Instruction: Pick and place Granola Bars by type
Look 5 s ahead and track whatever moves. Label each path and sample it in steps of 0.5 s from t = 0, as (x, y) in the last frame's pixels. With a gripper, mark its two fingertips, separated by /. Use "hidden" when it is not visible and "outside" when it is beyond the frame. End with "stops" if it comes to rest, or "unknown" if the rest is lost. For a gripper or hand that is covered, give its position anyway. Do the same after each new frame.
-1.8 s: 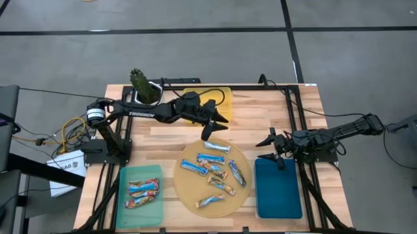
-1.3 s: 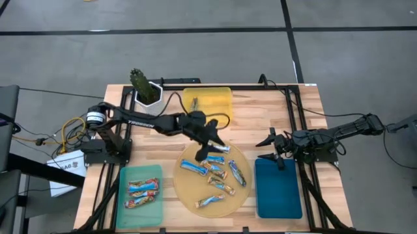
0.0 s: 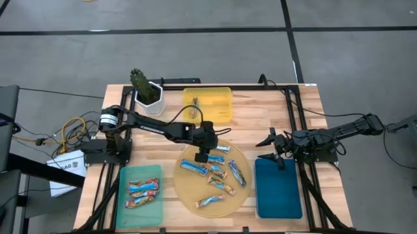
silver and blue granola bar: (217, 146) (217, 146) (217, 146) (217, 146) (223, 142) (231, 130) (235, 115) (226, 102) (215, 97) (206, 101) (199, 106)
robot's left gripper: (214, 141)/(213, 148) (212, 144)/(211, 150) (212, 143)/(211, 149) (213, 143)/(212, 147) (215, 142)/(215, 145) (228, 129)/(229, 131) (231, 119)/(232, 121) (223, 105)/(225, 106) (213, 103)/(215, 103) (198, 105)/(200, 105) (196, 105)/(200, 105)

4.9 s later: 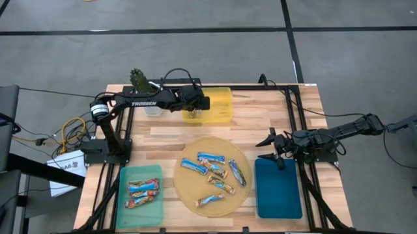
robot's left gripper: (196, 105)/(199, 105) (196, 105)/(200, 105) (204, 106)/(208, 106) (226, 110)/(228, 112) (230, 129)/(229, 133) (225, 154)/(222, 158) (210, 169)/(208, 174) (210, 168)/(207, 173) (212, 162)/(210, 167) (216, 163)/(213, 168) (215, 165)/(212, 169)

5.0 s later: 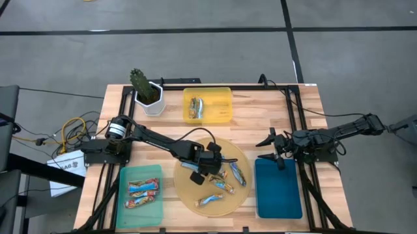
brown and blue granola bar: (214, 169) (214, 169) (215, 169) (220, 169) (228, 169) (236, 170) (242, 164) (248, 155) (248, 136) (240, 104) (235, 98)
robot's left gripper: (215, 165)/(212, 169) (215, 164)/(210, 172) (213, 163)/(209, 170) (214, 164)/(211, 169) (213, 166)/(212, 168) (228, 170)/(228, 171) (245, 168)/(245, 170) (248, 167)/(247, 169) (248, 136)/(249, 137) (238, 108)/(239, 109) (234, 103)/(235, 104)

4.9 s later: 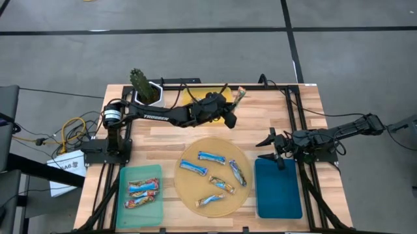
brown and blue granola bar: (237, 99) (229, 93) (212, 90) (208, 94) (205, 104) (204, 106) (207, 108) (208, 109) (208, 109) (208, 109) hidden
robot's left gripper: (234, 103)/(236, 104) (227, 98)/(228, 99) (210, 95)/(211, 95) (206, 97)/(208, 98) (205, 106)/(206, 106) (203, 107)/(204, 107) (202, 107)/(206, 106) (206, 104)/(210, 104) (228, 100)/(231, 101) (245, 120)/(245, 124) (243, 139)/(241, 143)

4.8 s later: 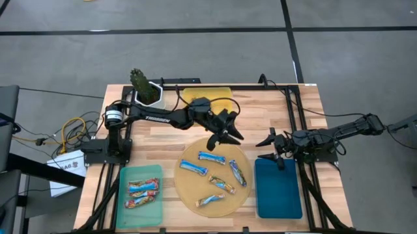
robot's left gripper: (243, 138)/(241, 142) (243, 141)/(241, 145) (242, 157)/(239, 162) (225, 211)/(219, 215) (224, 220)/(219, 225) (220, 201)/(217, 206) (214, 194)/(212, 200) (217, 183)/(216, 188) (225, 179)/(223, 185) (225, 180)/(224, 186) (224, 179)/(220, 188)

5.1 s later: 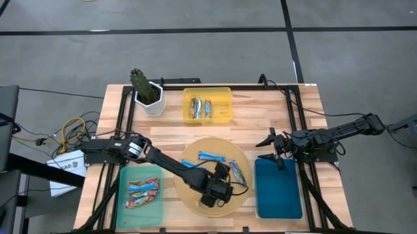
brown and blue granola bar: hidden hidden hidden hidden (260, 197) (259, 177) (258, 144) (256, 110) (251, 89) (250, 88) (245, 90)
robot's left gripper: (225, 179)/(220, 188) (225, 183)/(220, 190) (223, 187)/(222, 189) (240, 191)/(239, 193) (258, 196)/(257, 198) (261, 193)/(260, 195) (268, 154)/(268, 156) (261, 107)/(262, 109) (252, 91)/(253, 92) (249, 91)/(250, 92) (245, 92)/(246, 94)

